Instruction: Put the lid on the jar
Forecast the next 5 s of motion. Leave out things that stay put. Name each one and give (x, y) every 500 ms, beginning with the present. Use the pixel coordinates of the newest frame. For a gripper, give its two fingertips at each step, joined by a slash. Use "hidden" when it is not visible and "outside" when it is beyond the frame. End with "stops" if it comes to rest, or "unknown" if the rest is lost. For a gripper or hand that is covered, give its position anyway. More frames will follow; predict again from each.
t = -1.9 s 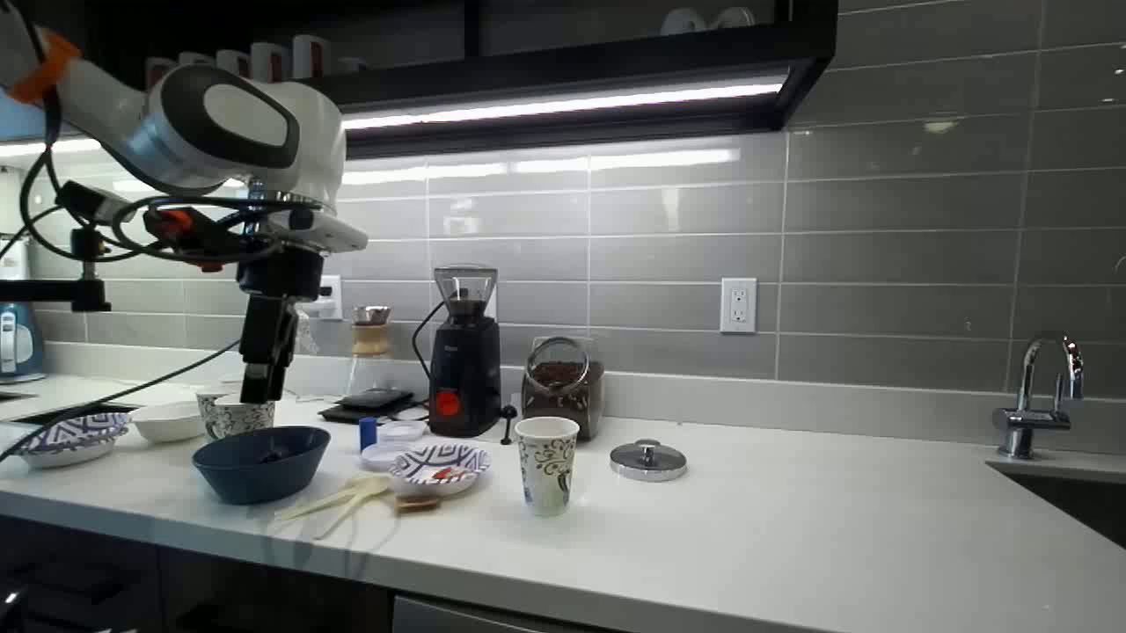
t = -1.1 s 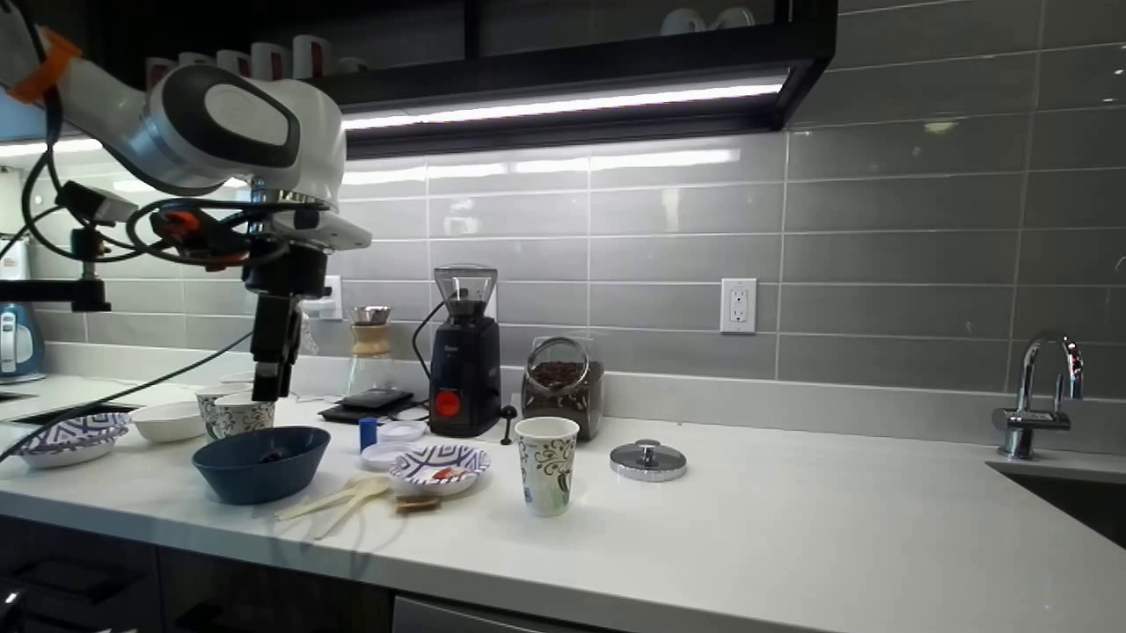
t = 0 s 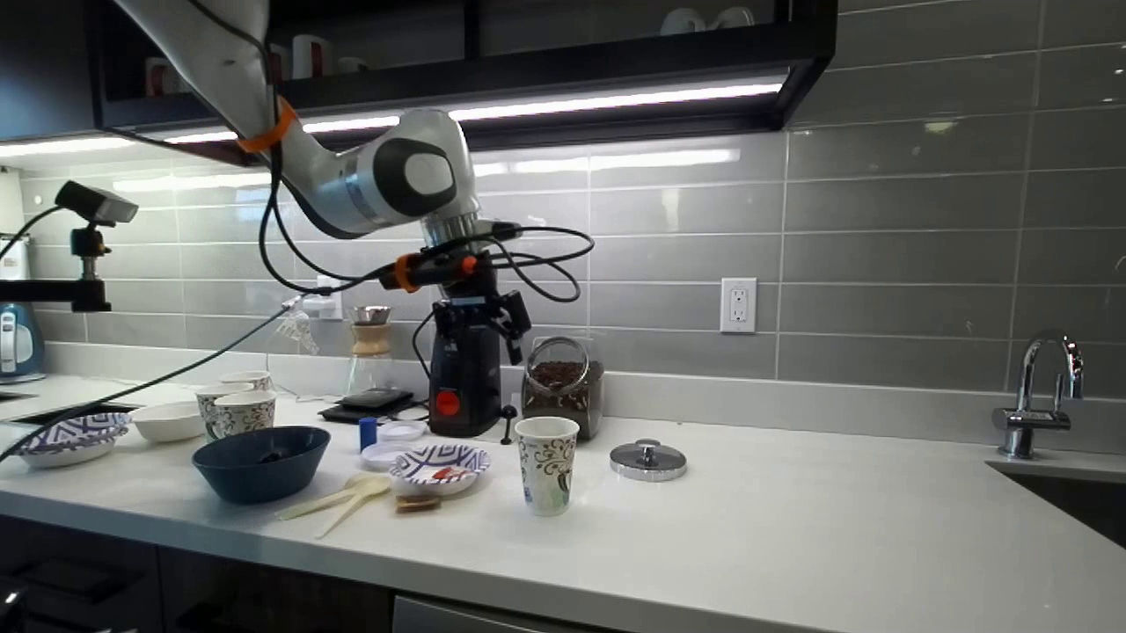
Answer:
gripper: (516, 362)/(470, 364) (535, 361)/(490, 362) (539, 375)/(493, 374) (550, 378)/(527, 378) (547, 379)/(547, 379) (554, 381)/(553, 381) (553, 382)/(553, 382) (557, 383)/(556, 383) (557, 383)/(556, 383) (558, 374)/(558, 374) (566, 368)/(565, 368)

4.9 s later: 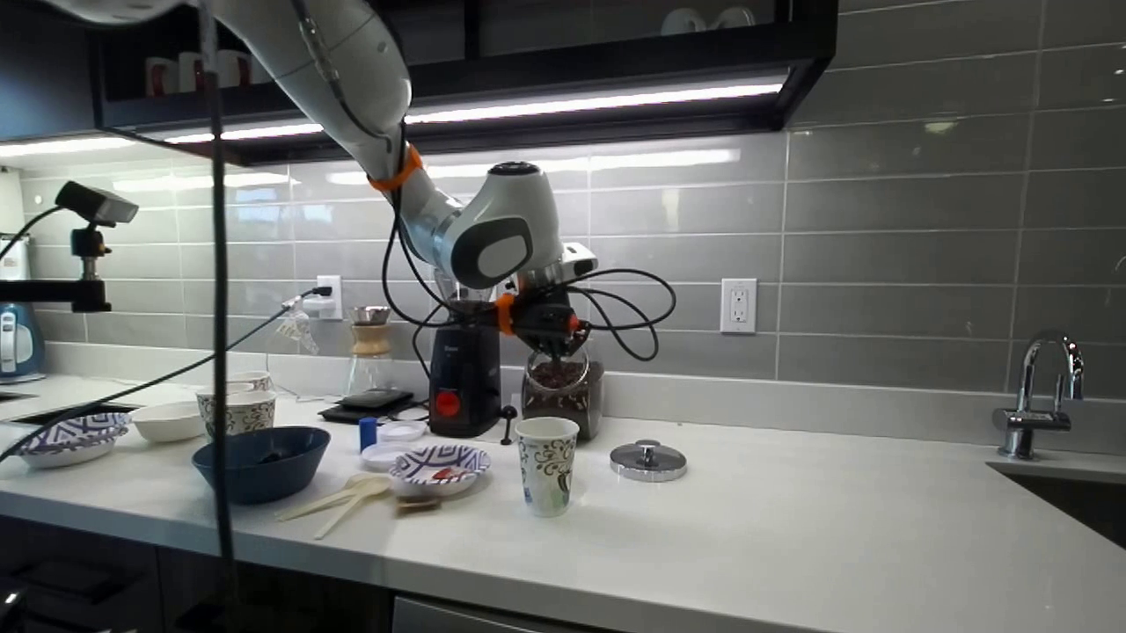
gripper: (561, 369)/(560, 369) (596, 382)/(574, 379) (598, 386)/(547, 376) (603, 384)/(548, 373) (631, 394)/(580, 389) (651, 426)/(606, 417) (671, 438)/(628, 427) (670, 445)/(628, 434) (666, 451)/(631, 440) (664, 455)/(635, 446) (658, 455)/(639, 448)

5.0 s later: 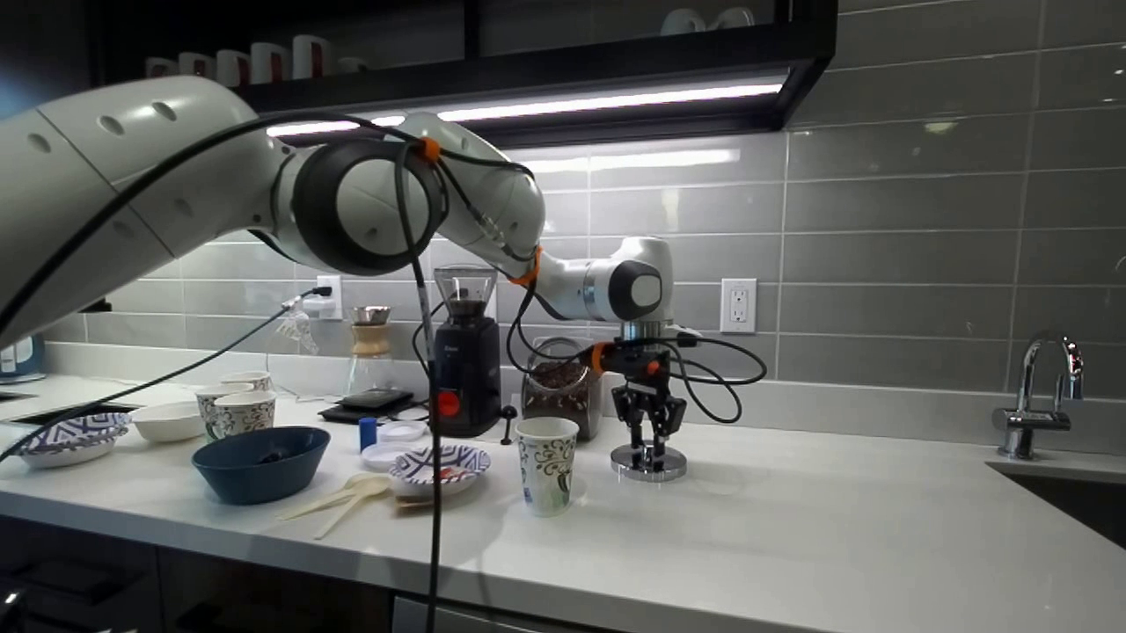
round chrome lid: (647, 461) (652, 451) (669, 387) (645, 361) (621, 336) (613, 339) (598, 344) (571, 350) (551, 356) stops
gripper: (658, 455)/(639, 448) (662, 444)/(642, 438) (678, 380)/(658, 375) (655, 336)/(633, 330) (631, 330)/(607, 326) (622, 333)/(598, 329) (603, 338)/(580, 334) (565, 345)/(543, 340) (561, 353)/(539, 348) stops

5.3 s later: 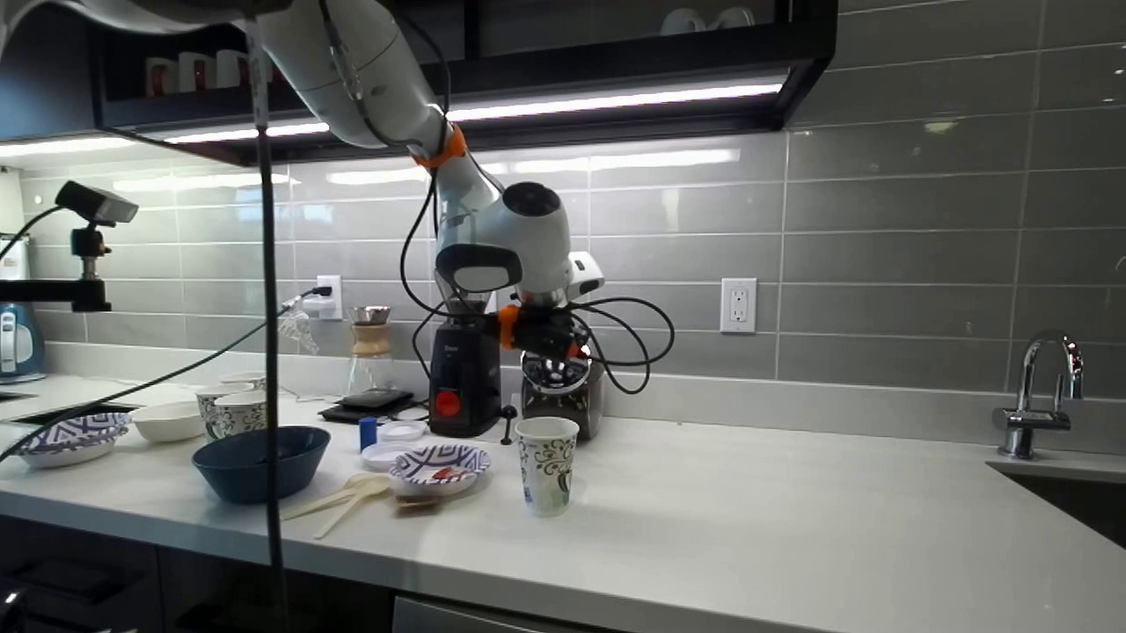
gripper: (565, 361)/(544, 354) (564, 362)/(543, 355) (564, 363)/(544, 356) (564, 365)/(544, 358) (564, 364)/(544, 358) (565, 364)/(544, 358) (566, 362)/(529, 352) (569, 358)/(527, 348) (575, 341)/(531, 331) (557, 368)/(506, 351) (538, 258)/(488, 258)

